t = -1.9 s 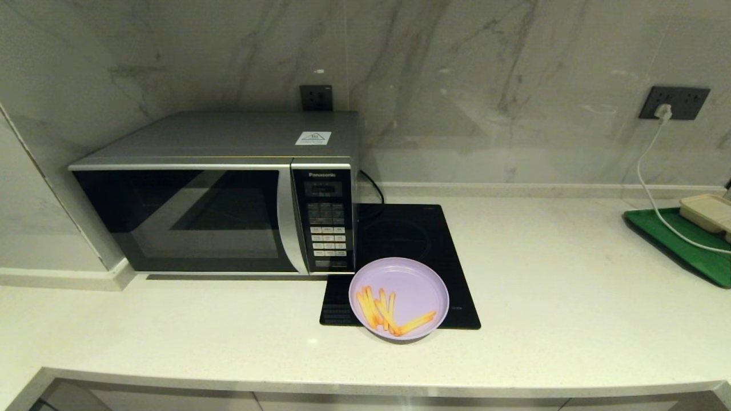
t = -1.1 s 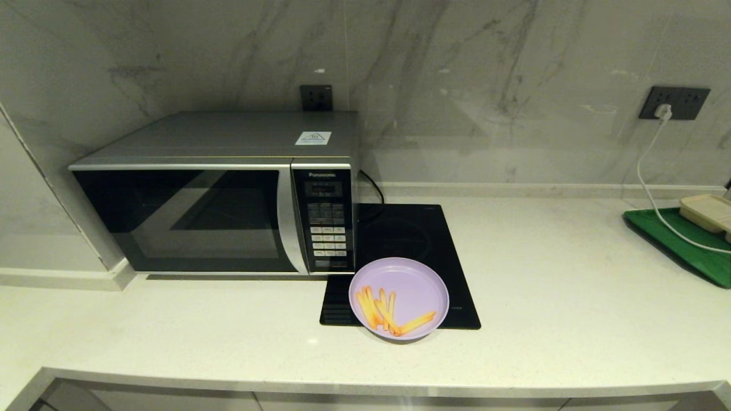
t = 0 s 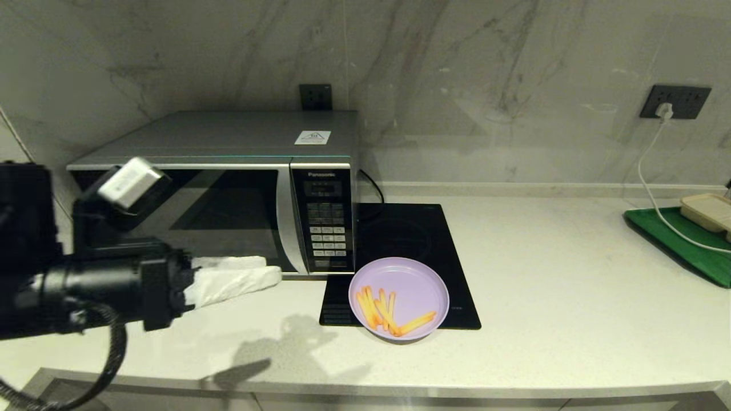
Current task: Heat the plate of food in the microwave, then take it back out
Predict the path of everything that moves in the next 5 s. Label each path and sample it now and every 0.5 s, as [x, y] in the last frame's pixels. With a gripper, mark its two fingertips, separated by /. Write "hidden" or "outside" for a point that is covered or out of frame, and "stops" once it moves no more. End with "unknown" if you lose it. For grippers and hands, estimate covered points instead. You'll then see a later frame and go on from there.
robot's left gripper: [260, 263]/[281, 271] [272, 262]/[288, 271] [276, 260]/[293, 276] [274, 252]/[293, 269] [278, 235]/[298, 256] [285, 240]/[306, 261] [293, 243]/[314, 264] [289, 245]/[308, 264] [282, 244]/[296, 258] [286, 239]/[300, 255] [299, 245]/[313, 260]

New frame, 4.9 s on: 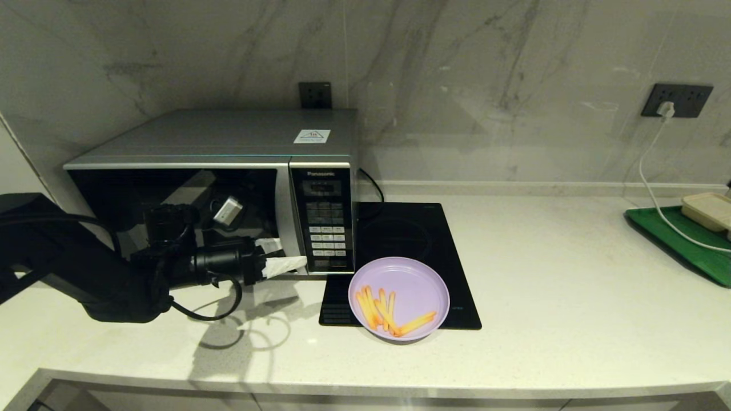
microwave door: [198, 220] [195, 220] [188, 231] [193, 225] [193, 225] [193, 225] [193, 225] [193, 225] [193, 225] [188, 232] [184, 236]
robot's left gripper: [296, 243]/[310, 259] [300, 250]/[313, 264] [271, 255]/[272, 263] [232, 256]/[264, 270] [168, 224]/[214, 237] [171, 176]/[190, 179] [228, 103]/[230, 103] [262, 130]/[264, 131] [265, 156]/[266, 156] [259, 170]/[261, 170] [230, 171]/[232, 171]

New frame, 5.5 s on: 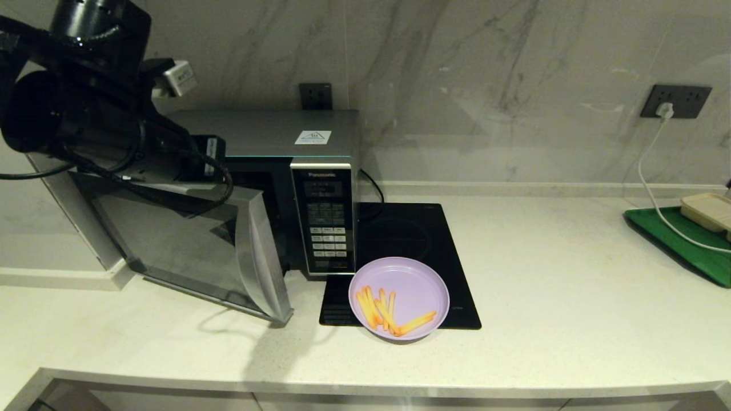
microwave door: [180, 240] [182, 238] [177, 243] [168, 250] [159, 258] [113, 275] [66, 292] [50, 286] [41, 279] stops
robot's left gripper: [218, 174]/[220, 174] [219, 138]/[221, 138] [257, 158]/[259, 158] [246, 183]/[248, 183] [210, 193]/[212, 193] [120, 211]/[123, 211] [106, 199]/[109, 199] [61, 218]/[64, 218] [17, 254]/[20, 253] [13, 252]/[15, 251] [192, 257]/[202, 259]

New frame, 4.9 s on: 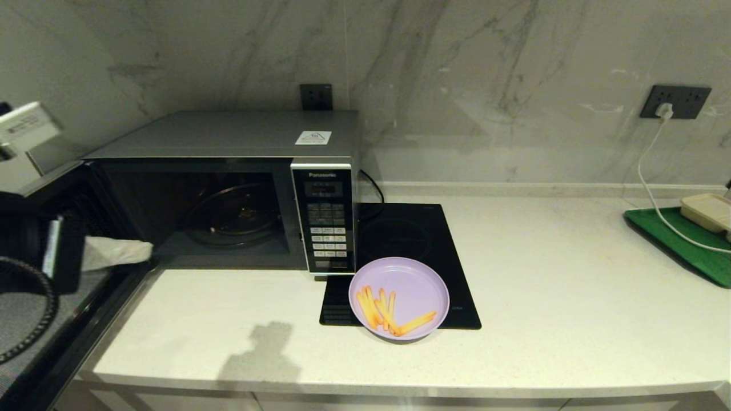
robot's left gripper: [139, 250]/[141, 250] [265, 277]/[306, 281] [293, 292]/[348, 290] [306, 291]/[361, 288] [302, 294]/[357, 289] [304, 297]/[359, 294] [307, 301]/[361, 298] [306, 305]/[360, 302] [296, 300]/[350, 300] [298, 301]/[351, 301] [304, 301]/[352, 301]

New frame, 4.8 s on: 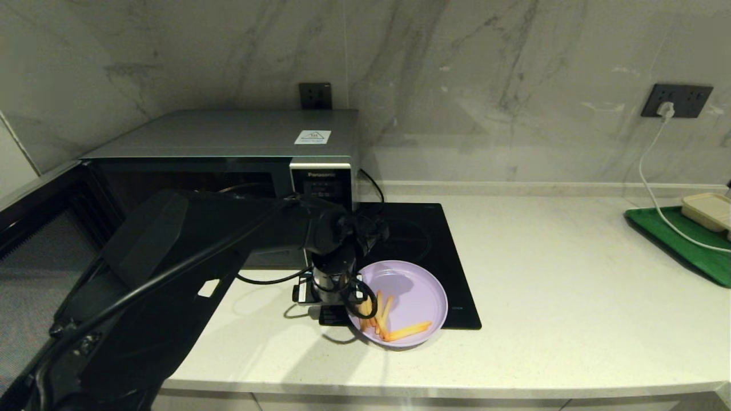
purple plate of fries: [396, 303] [390, 310] [385, 314] [382, 315] [369, 319] [355, 319] [337, 318] [317, 316] [299, 310] [289, 303] [279, 296]
robot's left gripper: [302, 301]/[355, 301] [315, 302]/[343, 303] [328, 304]/[331, 304] [325, 305]/[328, 305] [310, 308]/[313, 308] [300, 309]/[303, 308] [279, 310]/[281, 309] [258, 312]/[260, 311] [243, 301]/[245, 300] [231, 294]/[233, 293] [213, 299]/[215, 297]

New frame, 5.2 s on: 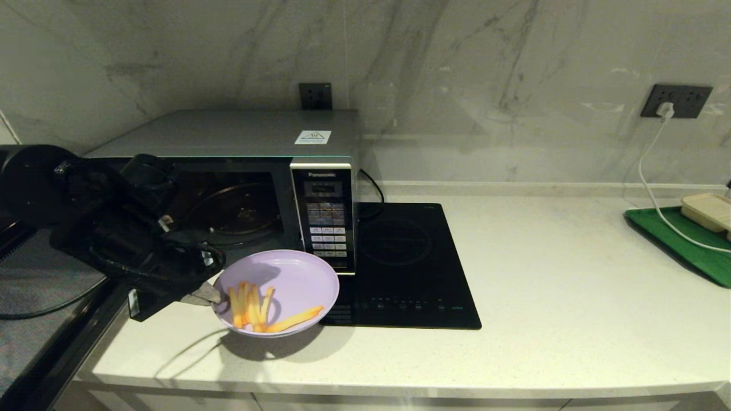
purple plate of fries: [275, 293] [256, 296] [239, 291] [226, 275] [221, 261] [221, 248] [222, 235] [224, 229] [228, 214] stops
robot's left gripper: [208, 300]/[210, 299] [188, 313]/[190, 312] [166, 304]/[168, 302] [161, 290]/[163, 289] [160, 279]/[162, 278] [170, 271]/[171, 269] [176, 259]/[177, 258] [182, 254]/[183, 253] [188, 238]/[189, 237] [194, 237]/[195, 235] [194, 237]/[195, 236]

